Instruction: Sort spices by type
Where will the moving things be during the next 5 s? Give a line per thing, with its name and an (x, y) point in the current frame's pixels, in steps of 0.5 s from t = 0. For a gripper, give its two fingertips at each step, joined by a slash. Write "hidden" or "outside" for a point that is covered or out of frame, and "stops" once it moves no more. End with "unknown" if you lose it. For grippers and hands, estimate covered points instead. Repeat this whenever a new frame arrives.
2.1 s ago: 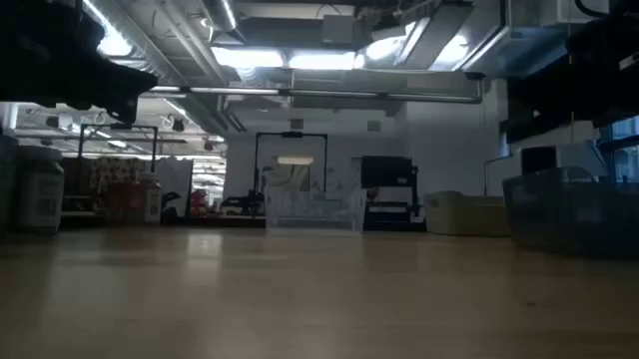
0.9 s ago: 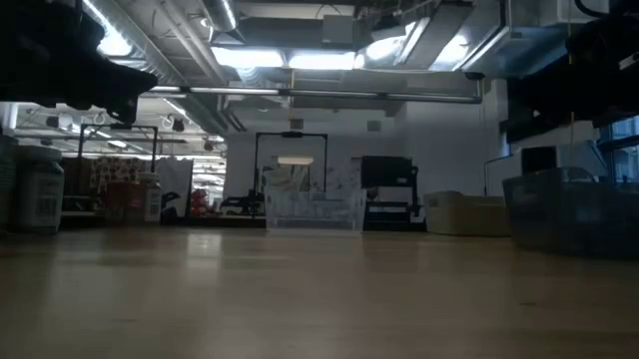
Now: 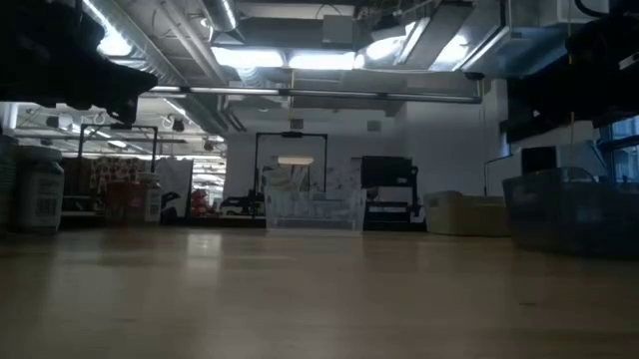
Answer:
robot's left gripper: (154, 83)/(154, 83) (154, 83)/(154, 83) (154, 82)/(154, 82) (153, 26)/(153, 26) outside outside outside outside outside outside outside
robot's right gripper: (512, 92)/(509, 95) (512, 92)/(509, 95) (512, 91)/(509, 94) (509, 76)/(506, 79) (503, 38)/(500, 42) outside outside outside outside outside outside

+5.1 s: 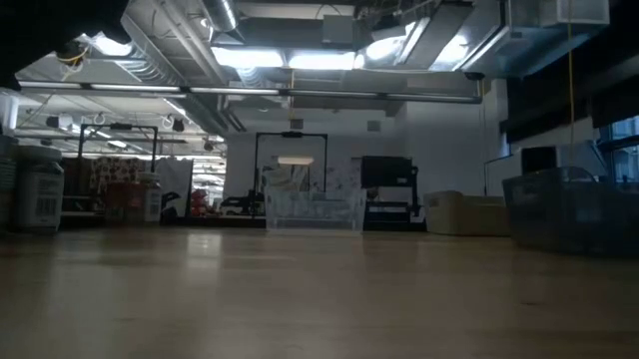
large spice container with tan lid: hidden hidden hidden hidden hidden hidden hidden (608, 68) (582, 82) (591, 138) (595, 171)
robot's right gripper: outside outside outside outside outside outside outside outside/(622, 26) (600, 37)/(586, 56) (604, 105)/(593, 107) (601, 133)/(588, 137)

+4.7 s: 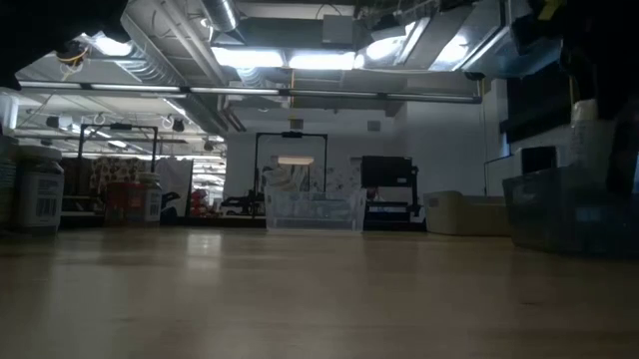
large spice container with tan lid: (597, 163) (593, 176) (589, 189) (583, 193) stops
robot's left gripper: outside outside outside outside outside (222, 14)/(222, 14) (239, 5)/(239, 5) (196, 62)/(196, 62) (176, 88)/(176, 88) (89, 104)/(96, 101) (70, 119)/(76, 119)
robot's right gripper: (609, 119)/(595, 121) (599, 137)/(585, 143) (601, 149)/(586, 154) (594, 92)/(578, 114) (467, 19)/(461, 53) (419, 30)/(413, 47) (427, 69)/(418, 75) (405, 52)/(404, 49) (359, 30)/(367, 22) (362, 46)/(369, 40) (364, 52)/(370, 46)

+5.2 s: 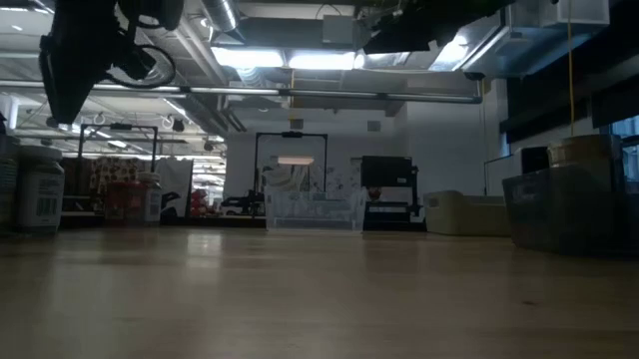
small jar with white barcode label: (39, 189) (39, 189) (38, 189) (44, 189) (60, 189) (61, 189) (103, 171) (145, 153) (206, 128) (266, 127) (287, 149)
robot's left gripper: (62, 124)/(68, 126) (37, 142)/(40, 148) (32, 154)/(34, 162) (48, 152)/(52, 157) (55, 146)/(59, 150) (65, 154)/(70, 159) (61, 171)/(64, 174) (108, 157)/(110, 155) (202, 103)/(206, 96) (261, 108)/(269, 105) (277, 133)/(287, 133)

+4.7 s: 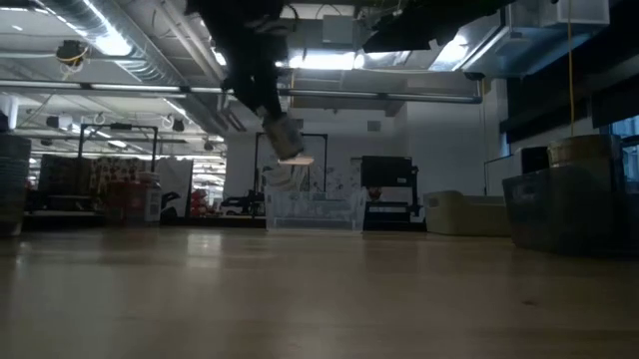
small jar with white barcode label: (283, 137) (291, 158) (291, 180) (283, 197) stops
robot's left gripper: (269, 120)/(279, 119) (283, 139)/(293, 140) (275, 168)/(287, 167) (273, 183)/(285, 182) (271, 189)/(284, 189) (269, 168)/(283, 166) (242, 103)/(254, 98) (221, 55)/(230, 45) (244, 20)/(249, 13) (262, 37)/(264, 34) (297, 23)/(305, 14)
robot's right gripper: (364, 50)/(369, 46) (364, 51)/(369, 46) (363, 49)/(369, 44) (363, 48)/(369, 44) (363, 47)/(368, 43) (363, 47)/(368, 43) (363, 47)/(368, 43) (363, 47)/(368, 43) (362, 45)/(367, 41) (388, 29)/(385, 30) outside

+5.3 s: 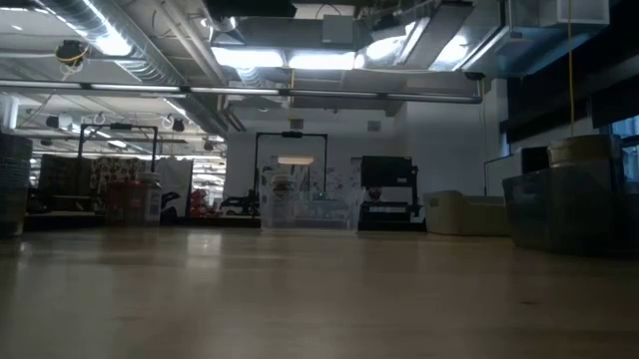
bottle of brown spice: hidden hidden hidden hidden hidden hidden hidden hidden (539, 76) (457, 114) (375, 151)
robot's left gripper: (296, 8)/outside outside outside outside outside outside outside (319, 9)/outside (294, 64)/(303, 46) (265, 87)/(269, 74) (227, 120)/(233, 117)
robot's right gripper: outside outside outside outside outside outside outside outside (562, 63)/(520, 66) (394, 109)/(387, 110) (355, 138)/(354, 143)

